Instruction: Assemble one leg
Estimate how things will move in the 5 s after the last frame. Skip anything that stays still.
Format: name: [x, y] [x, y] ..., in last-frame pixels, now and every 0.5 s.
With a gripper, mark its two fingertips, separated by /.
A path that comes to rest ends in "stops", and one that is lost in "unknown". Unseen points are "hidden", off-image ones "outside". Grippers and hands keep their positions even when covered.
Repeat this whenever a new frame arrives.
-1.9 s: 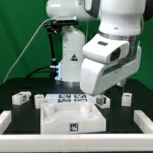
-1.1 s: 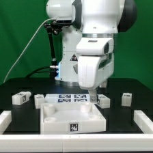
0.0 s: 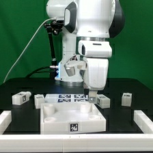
white square tabletop: [71, 117] [71, 117] [71, 117] [72, 118] [72, 118] [73, 119] [77, 120] [96, 121] [110, 124] [112, 125] [112, 125]
gripper: [91, 102]/[87, 95] [91, 102]/[86, 95] [75, 104]/[71, 97] [66, 114]/[64, 105] [66, 112]/[65, 108] [66, 110]/[65, 109] [66, 110]/[66, 109] [88, 112]/[88, 111] [102, 114]/[102, 114] [104, 116]/[104, 114] [106, 119]/[102, 111]

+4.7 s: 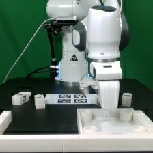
gripper: [105, 118]/[103, 112] [106, 119]/[102, 111] [109, 103]/[107, 97] [111, 97]/[110, 92] [104, 97]/[117, 93] [105, 97]/[124, 94] [106, 96]/[127, 95] [115, 92]/[134, 92] [112, 94]/[132, 94] [114, 92]/[133, 92] [114, 92]/[133, 93]

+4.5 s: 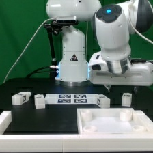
white table leg with tags: [127, 99] [127, 99] [127, 99] [127, 99] [127, 99] [126, 91] [126, 85] [126, 83] [127, 80] [127, 80] [128, 82]
gripper: [114, 92]/[133, 92] [114, 92]/[133, 93] [121, 97]/[140, 98] [121, 98]/[136, 98] [125, 98]/[133, 98] [124, 93]/[132, 93] [122, 82]/[130, 81] [121, 82]/[130, 82] [121, 78]/[131, 77] [125, 82]/[134, 80] [123, 81]/[133, 80]

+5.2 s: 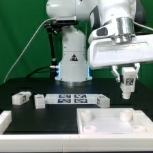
white table leg with tags: [128, 82] [132, 89] [136, 96] [139, 103] [140, 108] [141, 113] [139, 113] [139, 113] [139, 113] [141, 113] [142, 113]
gripper: [123, 82]/[132, 80] [130, 90]/[141, 89] [131, 92]/[142, 91] [132, 101]/[143, 100] [134, 108]/[145, 106] [134, 113]/[144, 112] [130, 115]/[144, 113] [125, 116]/[149, 113] [128, 101]/[152, 98] [133, 101]/outside [127, 104]/[152, 97]

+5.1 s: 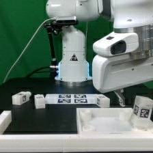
gripper: [127, 104]/[152, 97] [132, 105]/outside [131, 108]/outside [136, 107]/[149, 106] [135, 107]/[148, 107] [137, 108]/[150, 109] [138, 107]/[151, 110] [131, 107]/outside [130, 111]/outside [133, 112]/[150, 108] [137, 111]/[147, 109]

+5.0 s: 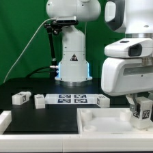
gripper: [137, 111]/[147, 109] [134, 111]/[147, 110] [135, 110]/[147, 112] [136, 110]/[146, 113] [127, 109]/outside [126, 111]/outside [129, 113]/[152, 109] [135, 112]/[146, 110] [134, 112]/[147, 112] [134, 111]/[146, 113] [134, 111]/[144, 114]

